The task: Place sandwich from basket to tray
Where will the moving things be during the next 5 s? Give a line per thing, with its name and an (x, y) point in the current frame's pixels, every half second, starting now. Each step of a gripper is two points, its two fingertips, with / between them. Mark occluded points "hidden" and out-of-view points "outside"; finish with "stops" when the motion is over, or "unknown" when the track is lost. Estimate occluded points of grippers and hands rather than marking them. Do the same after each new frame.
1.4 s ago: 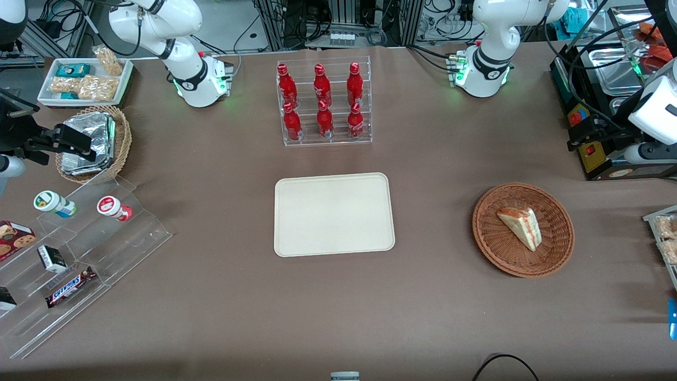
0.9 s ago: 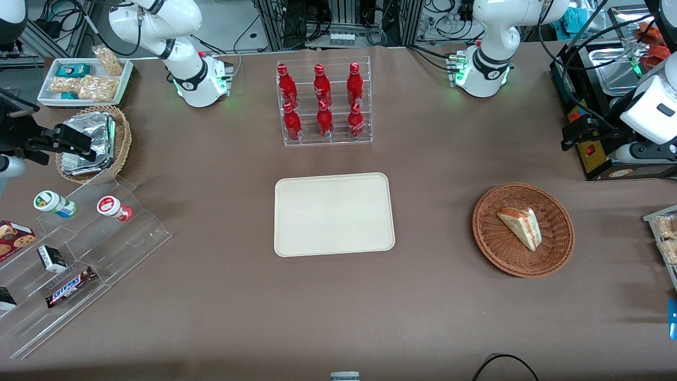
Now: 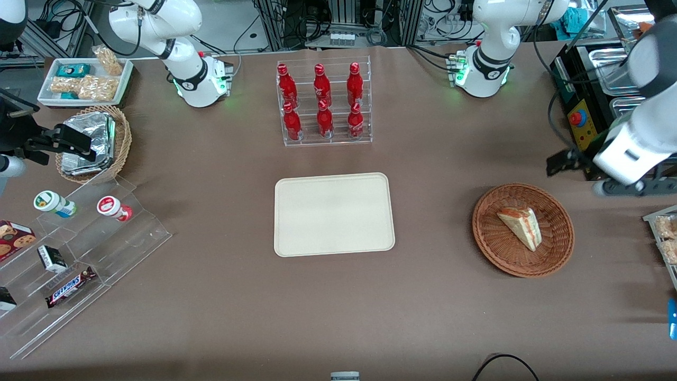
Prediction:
triangular sandwich: (521, 226) (521, 226) (521, 226) (522, 226) (503, 223) (416, 222) (341, 212) (327, 211) stops
gripper: (550, 173)/(589, 172) (526, 210)/(556, 206) (524, 232)/(541, 212) (514, 223)/(524, 212) (509, 214)/(515, 212) (412, 209)/(416, 209) (333, 200)/(337, 200) (324, 199)/(328, 198) (315, 203)/(334, 201) (348, 199)/(380, 192) (422, 201)/(456, 196)

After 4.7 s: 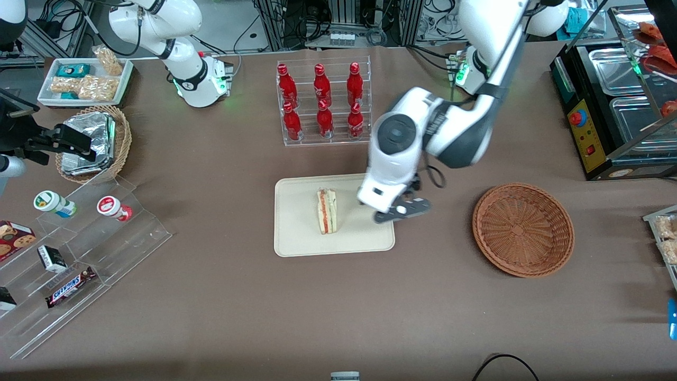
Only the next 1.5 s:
gripper: (373, 204)/(405, 195) (459, 186)/(495, 183) (520, 153)/(561, 153) (558, 153)/(603, 151)

